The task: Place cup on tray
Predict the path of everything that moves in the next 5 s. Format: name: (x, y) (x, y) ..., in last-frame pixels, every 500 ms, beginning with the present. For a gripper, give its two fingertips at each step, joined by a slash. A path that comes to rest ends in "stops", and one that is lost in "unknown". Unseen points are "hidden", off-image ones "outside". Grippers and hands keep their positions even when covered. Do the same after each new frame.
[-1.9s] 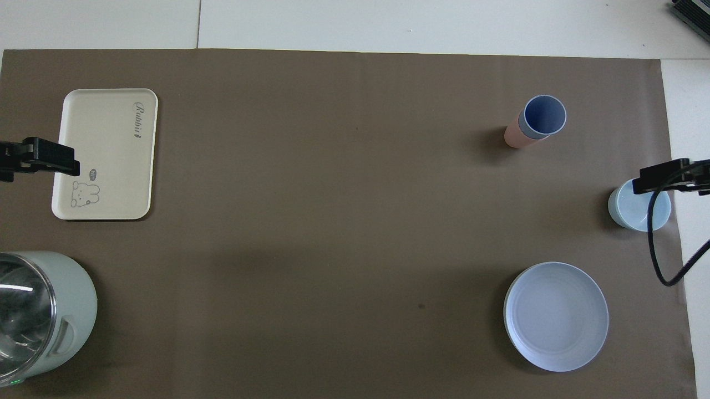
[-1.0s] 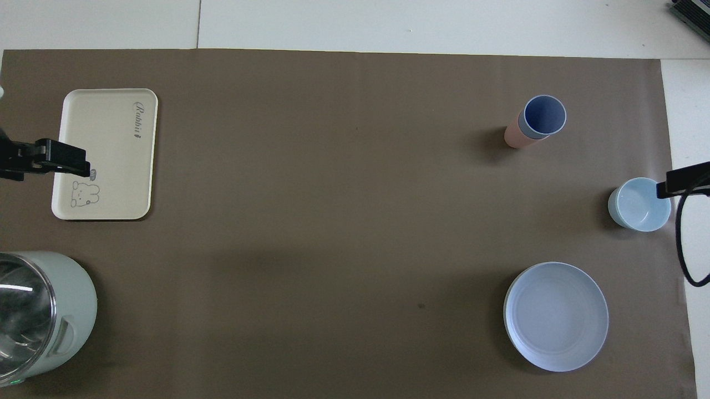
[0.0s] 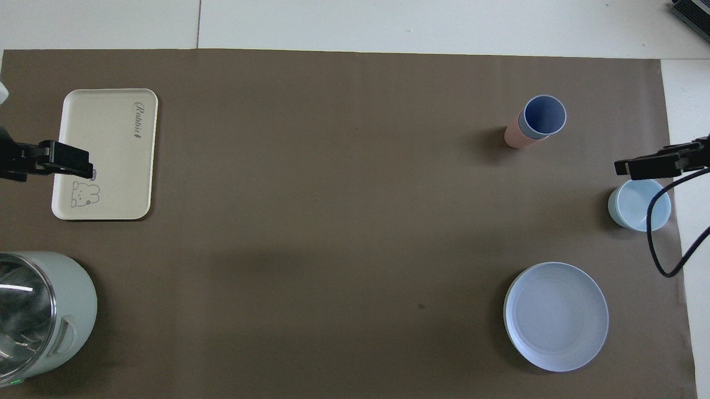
blue ribbed cup: (537, 121) (537, 121) (537, 121) (537, 121) (537, 121) (537, 120) (537, 120) (536, 120) (532, 117) (530, 113) (520, 96)
pink cup: (528, 127) (528, 127) (528, 127) (528, 127) (528, 127) (528, 127) (528, 127) (527, 127) (523, 124) (521, 121) (516, 108)
robot's left gripper: (86, 170)/(23, 174) (85, 170)/(22, 174) (85, 170)/(22, 174) (84, 170)/(21, 174) (84, 170)/(21, 174) (84, 170)/(21, 174) (84, 170)/(21, 174) (88, 172)/(26, 176) (90, 173)/(29, 177) (125, 162)/(74, 171) (147, 148)/(98, 160)
robot's right gripper: (666, 151)/(619, 166) (631, 121)/(600, 145) (598, 125)/(576, 152) (569, 122)/(551, 150) (556, 117)/(537, 144) (549, 114)/(531, 142) (543, 111)/(524, 139) (539, 112)/(519, 140) (532, 111)/(515, 135) (529, 108)/(512, 131) (528, 92)/(508, 116)

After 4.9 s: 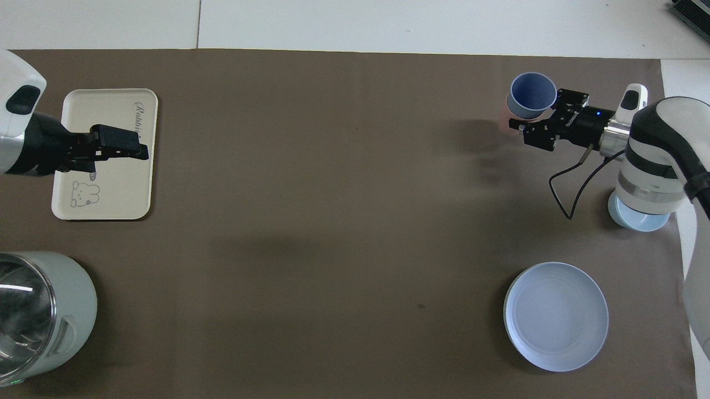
blue ribbed cup: (528, 99) (492, 87) (441, 98) (409, 110) (402, 113) (401, 113) (399, 114) (375, 107) (245, 71) (114, 72) (77, 121)
pink cup: (522, 110) (493, 103) (452, 110) (425, 120) (419, 123) (419, 123) (418, 124) (417, 124) (418, 121) (456, 97) (500, 103)
robot's left gripper: (143, 151)/(93, 164) (209, 105)/(168, 125) (291, 44)/(263, 73) (355, 54)/(330, 76) (381, 96)/(353, 113) (393, 124)/(371, 135) (379, 125)/(377, 126) (365, 117)/(363, 118) (225, 77)/(223, 79) (76, 76)/(74, 77) (45, 124)/(43, 125)
robot's right gripper: (530, 97)/(510, 120) (505, 89)/(480, 114) (462, 97)/(434, 127) (429, 109)/(401, 141) (428, 110)/(400, 142) (428, 110)/(400, 143) (426, 114)/(399, 147) (426, 113)/(399, 146) (432, 110)/(404, 143) (471, 84)/(438, 112) (518, 92)/(492, 118)

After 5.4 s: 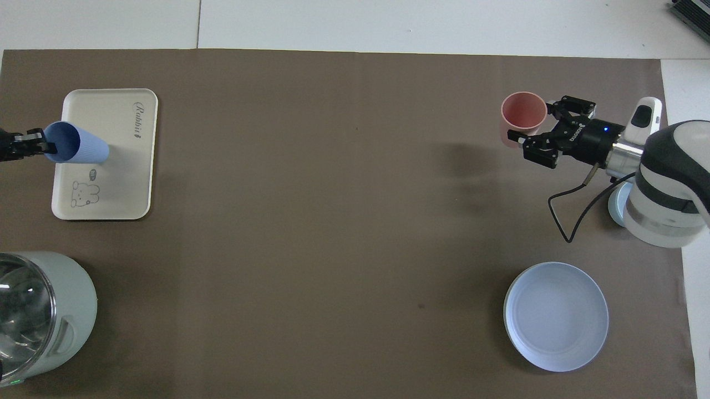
pink cup: (522, 119) (528, 139) (530, 142) (535, 144) stops
robot's left gripper: (50, 147)/(48, 147) (56, 142)/(33, 150) (83, 117)/(36, 122) (144, 124)/(91, 125) (110, 156)/(47, 157) (107, 175)/(43, 177) (99, 168)/(36, 171) stops
robot's right gripper: (531, 105)/(509, 132) (534, 127)/(518, 154) (536, 128)/(520, 155) (540, 131)/(524, 158) (544, 129)/(525, 161) (547, 122)/(528, 154) (567, 107)/(545, 138) (580, 98)/(547, 123) (629, 132)/(580, 140) (698, 186)/(642, 183) (701, 187)/(644, 184)

